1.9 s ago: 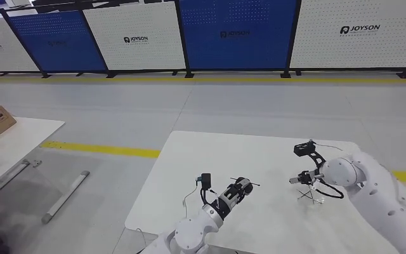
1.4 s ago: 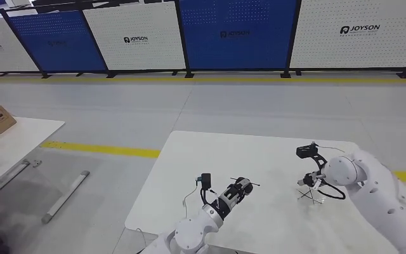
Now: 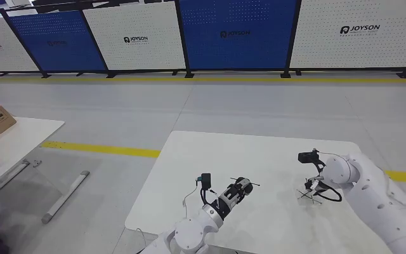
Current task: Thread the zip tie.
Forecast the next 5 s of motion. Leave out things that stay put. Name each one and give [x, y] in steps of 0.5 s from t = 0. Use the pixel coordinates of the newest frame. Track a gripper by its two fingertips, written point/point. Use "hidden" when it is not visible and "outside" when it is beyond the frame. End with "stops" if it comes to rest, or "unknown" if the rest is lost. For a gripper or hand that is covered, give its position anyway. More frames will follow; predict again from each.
black zip tie: [311, 194] [311, 192] [311, 191] [310, 191] [310, 192] [310, 192] [310, 192] [310, 192] [310, 192] [309, 189] [309, 186]
robot's right gripper: [305, 190]/[310, 190] [307, 188]/[308, 188] [309, 191]/[309, 191] [307, 191]/[313, 190] [303, 190]/[316, 189] [305, 191]/[314, 191] [304, 190]/[318, 192] [305, 190]/[318, 193] [304, 191]/[317, 193] [310, 191]/[310, 191] [306, 186]/[307, 186]

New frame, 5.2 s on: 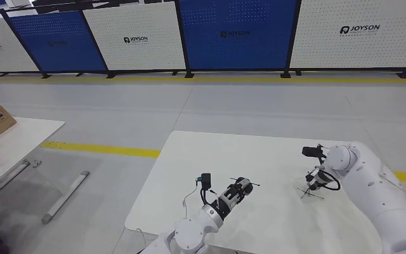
black zip tie: [309, 184] [314, 185] [315, 183] [318, 174] [317, 174] [305, 176] [299, 177] [295, 178] [290, 180] [283, 183] [282, 182]
robot's left gripper: [250, 178]/[250, 178] [250, 178]/[250, 178] [250, 178]/[250, 178] [250, 178]/[250, 178] [250, 178]/[250, 178] [250, 178]/[250, 178] [248, 175]/[248, 175] [255, 184]/[256, 184] [254, 179]/[254, 179] stops
robot's right gripper: [307, 185]/[308, 185] [313, 186]/[313, 186] [309, 184]/[309, 184] [315, 176]/[316, 176] [314, 173]/[315, 173] [296, 175]/[297, 175] [297, 172]/[297, 172] [292, 175]/[292, 175] [285, 178]/[285, 178] [281, 180]/[281, 180] [278, 180]/[278, 180]

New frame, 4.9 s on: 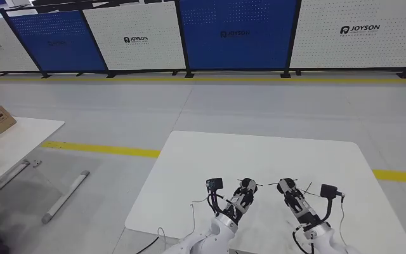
black zip tie: [283, 182] [278, 184] [277, 182] [279, 183] [277, 183] [274, 182] [271, 182] [269, 181] [272, 181] stops
robot's right gripper: [280, 179]/[280, 179] [274, 181]/[275, 181] [274, 180]/[274, 180] [276, 180]/[277, 180] [273, 180]/[274, 180] [270, 180]/[271, 180] [271, 179]/[271, 179] [266, 178]/[266, 178] [271, 177]/[271, 177] stops

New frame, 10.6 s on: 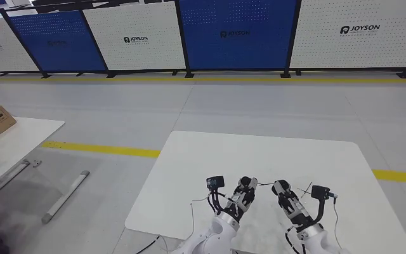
black zip tie: [272, 184] [273, 184] [273, 183] [272, 182] [272, 178] [273, 175] [274, 175] [275, 175] [278, 177] [278, 179] [275, 181]
robot's left gripper: [253, 178]/[257, 177] [255, 178]/[255, 178] [255, 179]/[256, 179] [257, 180]/[257, 180] [253, 172]/[253, 172] [249, 169]/[249, 168] [254, 172]/[254, 172] [255, 173]/[255, 173] [258, 175]/[258, 175] stops
robot's right gripper: [275, 181]/[275, 181] [276, 181]/[276, 181] [276, 181]/[276, 181] [274, 180]/[275, 180] [274, 186]/[288, 189] [270, 187]/[293, 187] [264, 191]/[291, 187] [262, 188]/[289, 186] [263, 184]/[277, 182] [260, 184]/[273, 182] [263, 182]/[270, 181]

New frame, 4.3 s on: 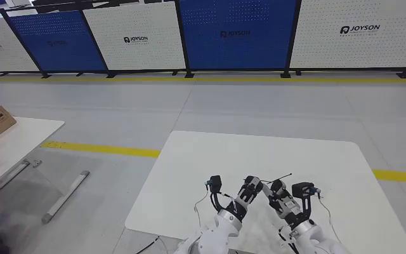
black zip tie: [279, 178] [276, 180] [273, 182] [281, 183] [284, 182] [285, 183] [282, 184] [279, 185] [282, 187] stops
robot's left gripper: [258, 176]/[259, 176] [259, 177]/[259, 177] [258, 178]/[259, 178] [262, 179]/[262, 179] [260, 178]/[260, 178] [261, 179]/[261, 179] [261, 180]/[261, 180] [263, 182]/[263, 182] stops
robot's right gripper: [260, 185]/[274, 182] [263, 183]/[272, 181] [266, 182]/[266, 182] [265, 184]/[265, 184] [264, 185]/[268, 184] [262, 184]/[271, 182] [268, 182]/[268, 182] stops

